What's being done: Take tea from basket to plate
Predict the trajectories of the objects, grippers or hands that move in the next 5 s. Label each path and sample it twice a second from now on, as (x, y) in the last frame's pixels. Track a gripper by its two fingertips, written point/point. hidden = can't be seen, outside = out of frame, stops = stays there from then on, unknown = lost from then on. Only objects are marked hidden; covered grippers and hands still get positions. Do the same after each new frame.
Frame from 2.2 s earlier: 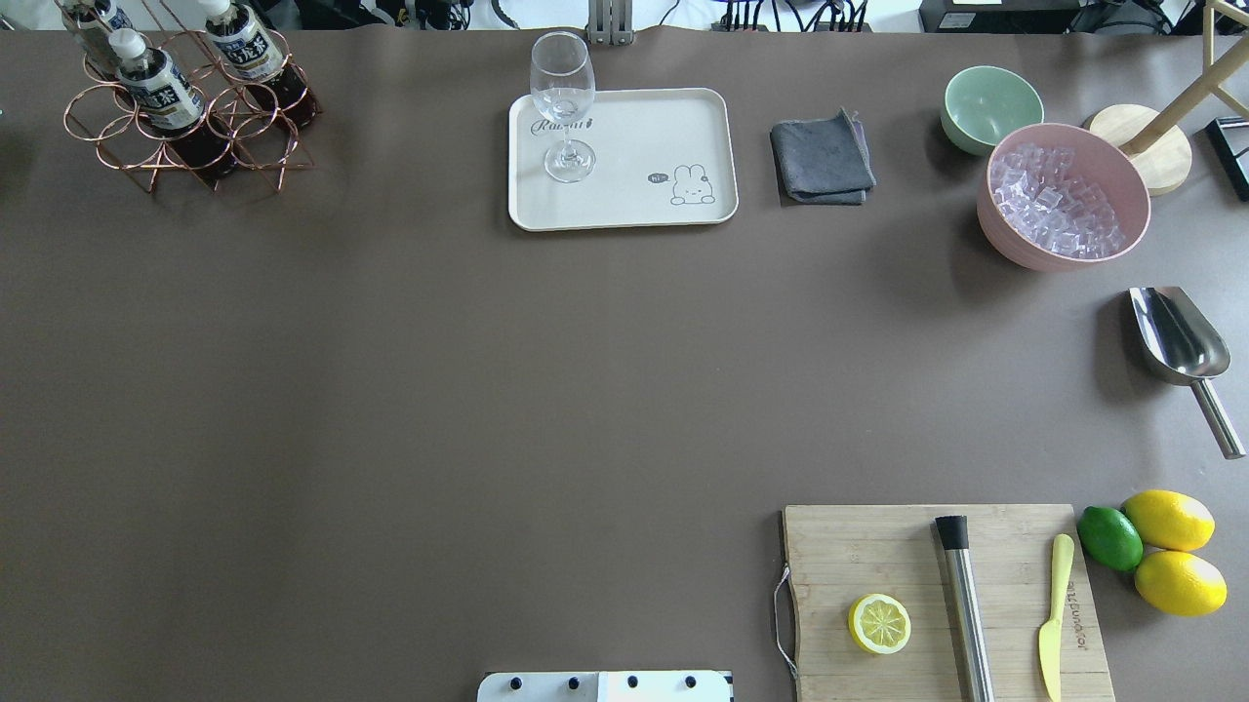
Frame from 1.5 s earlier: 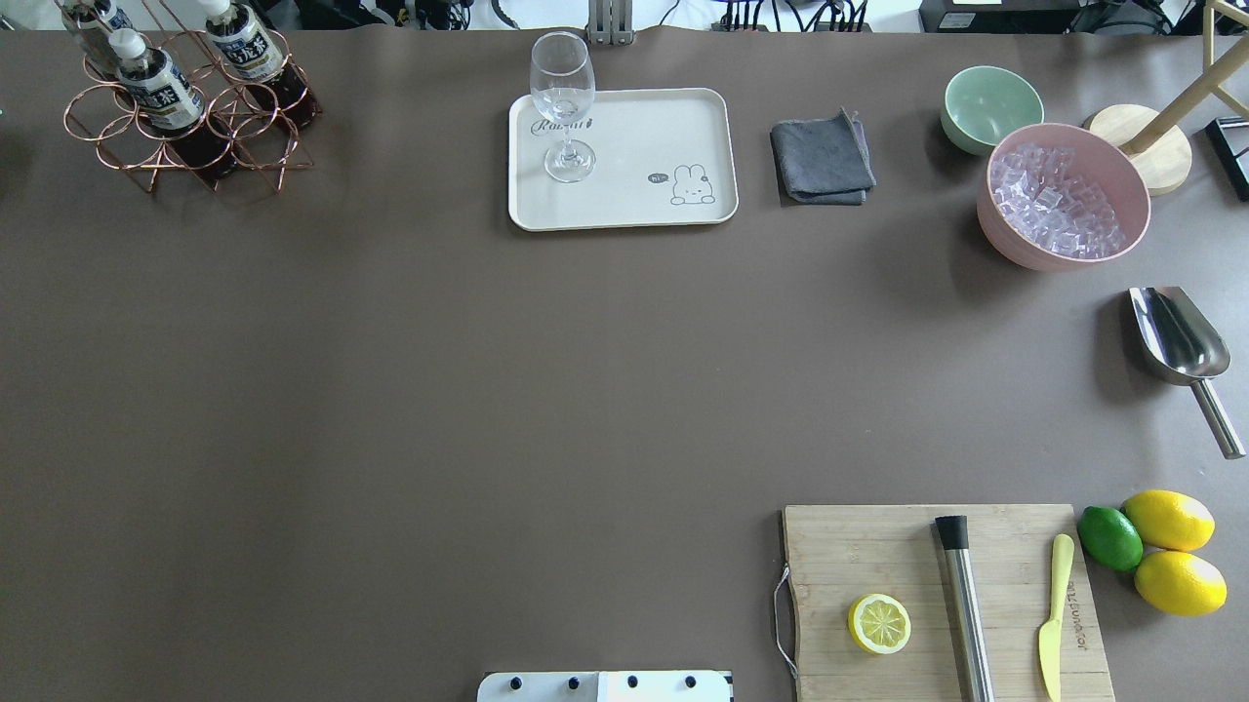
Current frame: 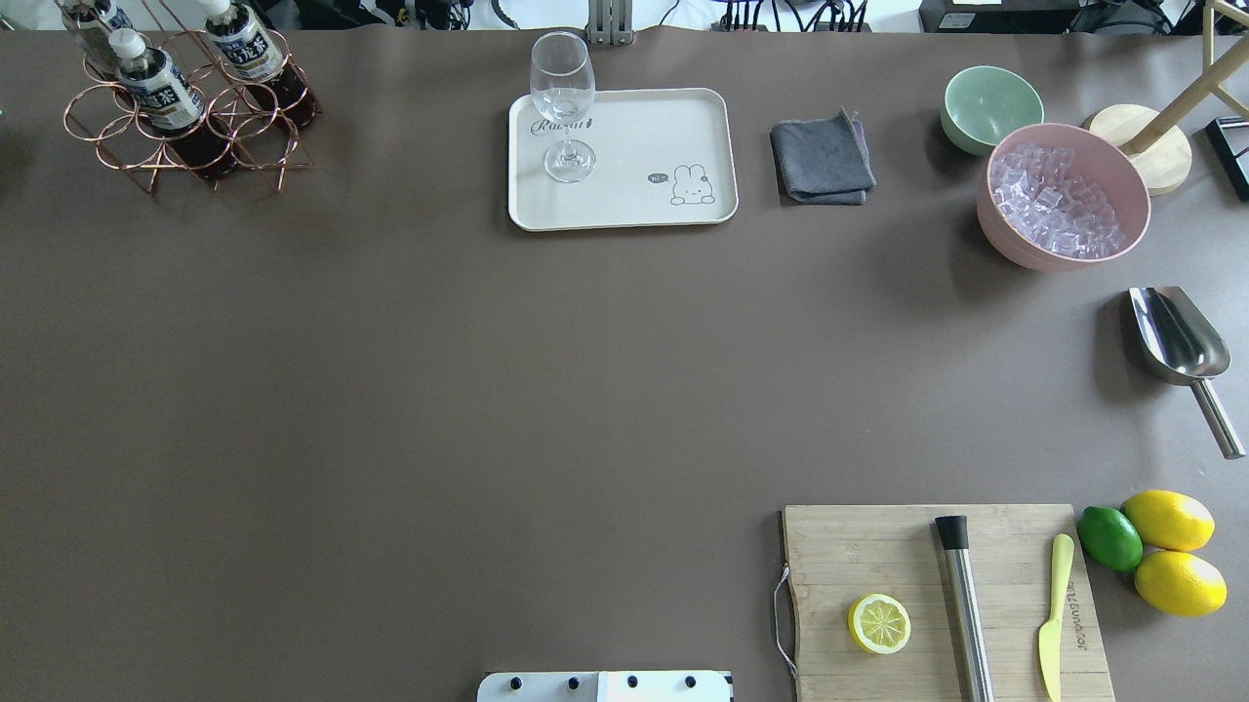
copper wire basket: (187, 101) (187, 101) (187, 101) (187, 101) (187, 101) (187, 101) (187, 101) (177, 101) (192, 129) (217, 166) (291, 212)
white-capped tea bottle: (258, 57) (258, 57) (258, 57) (258, 57) (258, 57) (258, 57) (258, 57) (253, 52) (275, 77) (306, 112) (376, 149)
white-capped tea bottle: (172, 105) (172, 105) (172, 105) (172, 105) (172, 105) (172, 105) (172, 105) (164, 104) (182, 135) (208, 179) (282, 232)
white-capped tea bottle: (113, 53) (113, 53) (113, 53) (113, 53) (113, 53) (113, 53) (113, 53) (101, 57) (111, 83) (130, 117) (192, 168)
right gripper: outside outside outside outside outside outside (1165, 255)/(1243, 255) (1127, 254)/(1203, 251) (1111, 248)/(1187, 245) (1106, 241)/(1183, 238) (1093, 236)/(1172, 233)

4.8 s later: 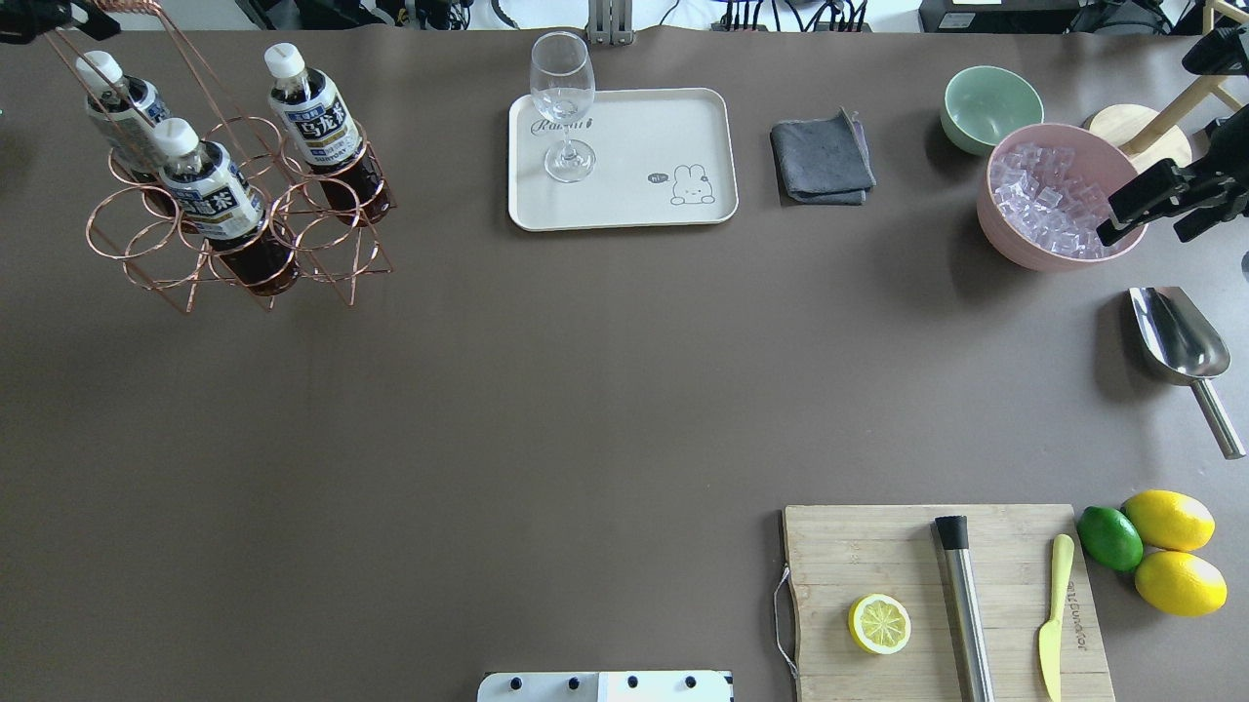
copper wire basket: (234, 191) (377, 254) (381, 293) (483, 317) (585, 341) (646, 381) (649, 402) stops
white-capped tea bottle: (328, 136) (453, 179) (474, 232) (569, 246) (665, 261) (721, 309) (718, 333) (716, 335) stops
white-capped tea bottle: (226, 209) (368, 275) (377, 315) (481, 337) (584, 360) (645, 405) (652, 429) (648, 431) stops
white-capped tea bottle: (143, 140) (270, 217) (285, 248) (384, 270) (484, 292) (547, 337) (554, 370) stops
left gripper: (111, 29)/(98, 0) (247, 119)/(231, 82) (312, 155)/(303, 118) (431, 210)/(422, 174) (549, 266)/(541, 231) (621, 308)/(613, 273) (614, 319)/(605, 284) stops
right gripper: (1103, 236)/(1181, 234) (1076, 235)/(1154, 232) (1059, 232)/(1137, 232) (1052, 231)/(1131, 232) (1046, 231)/(1125, 232) (1024, 226)/(1106, 233) (949, 215)/(1034, 234) (843, 196)/(928, 233) (769, 195)/(857, 239) (708, 230)/(794, 275) (693, 257)/(767, 296)

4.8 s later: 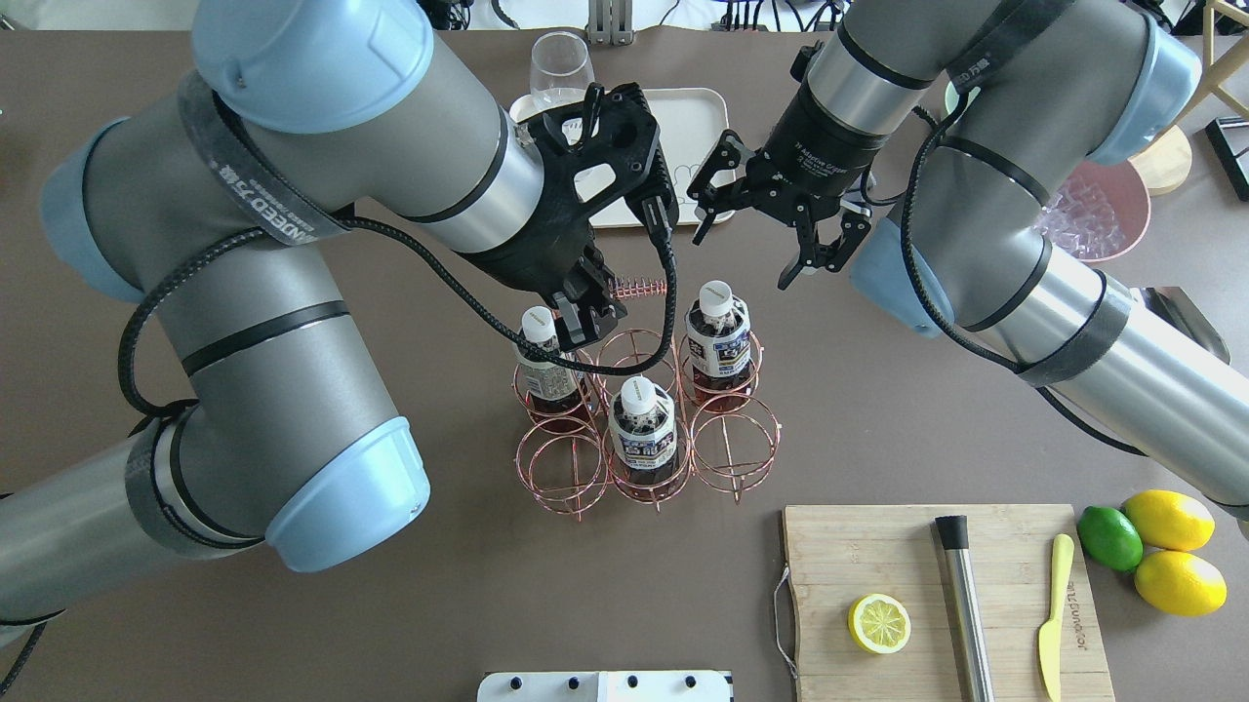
copper wire basket: (646, 406) (646, 406) (646, 406) (644, 406) (644, 403) (634, 394) (573, 343) (489, 292) (331, 235) (201, 190) (191, 184)
white-capped tea bottle: (718, 345) (718, 345) (718, 345) (717, 342) (730, 275) (742, 207) (744, 138) (741, 92) (722, 108) (698, 117) (689, 117)
white-capped tea bottle: (642, 439) (642, 439) (642, 439) (642, 439) (643, 437) (634, 427) (571, 375) (483, 321) (320, 259) (191, 214) (177, 207)
white-capped tea bottle: (550, 367) (550, 367) (550, 367) (550, 367) (549, 368) (539, 362) (478, 317) (388, 271) (214, 216) (81, 170) (74, 160)
left gripper: (607, 324)/(599, 287) (607, 324)/(599, 287) (607, 324)/(599, 287) (609, 324)/(601, 287) (608, 323)/(600, 286) (594, 313)/(585, 277) (510, 261)/(498, 225) (388, 198)/(373, 163) (170, 114)/(150, 77) (32, 60)/(16, 23) (14, 45)/(0, 10)
right gripper: (697, 240)/(781, 285) (684, 294)/(737, 321) (691, 302)/(732, 322) (693, 299)/(733, 318) (710, 214)/(753, 236) (724, 132)/(771, 154) (725, 64)/(770, 82) (724, 22)/(765, 36) (709, 45)/(748, 58) (685, 57)/(722, 70) (675, 59)/(712, 70)

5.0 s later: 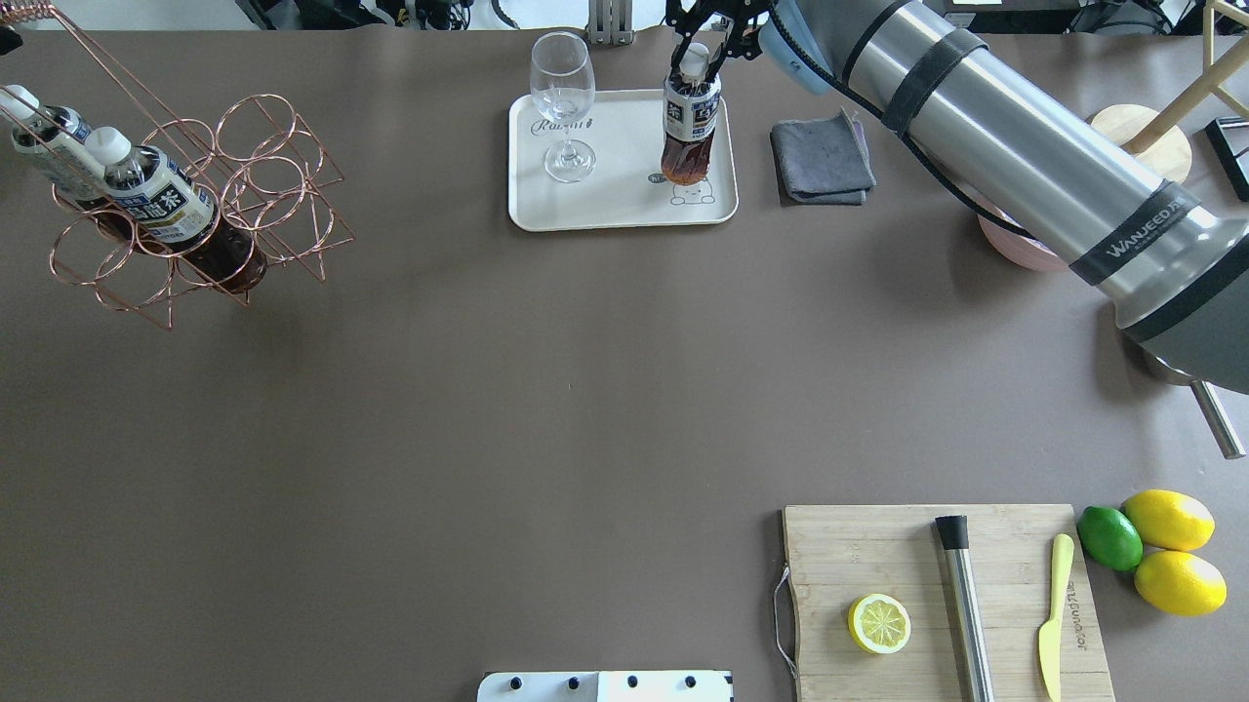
copper wire basket: (191, 185) (179, 149) (169, 115) (178, 100) (183, 92) (187, 96) stops
white-capped tea bottle: (178, 209) (162, 166) (149, 127) (156, 112) (162, 96) (164, 99) stops
white-capped tea bottle: (74, 162) (75, 112) (77, 67) (89, 52) (102, 41) (104, 46) stops
right gripper: (675, 58)/(712, 70) (672, 65)/(710, 76) (669, 70)/(709, 82) (669, 67)/(723, 84) (682, 64)/(762, 95) (878, 157)/(957, 174) (1081, 253)/(1157, 255) outside outside outside outside

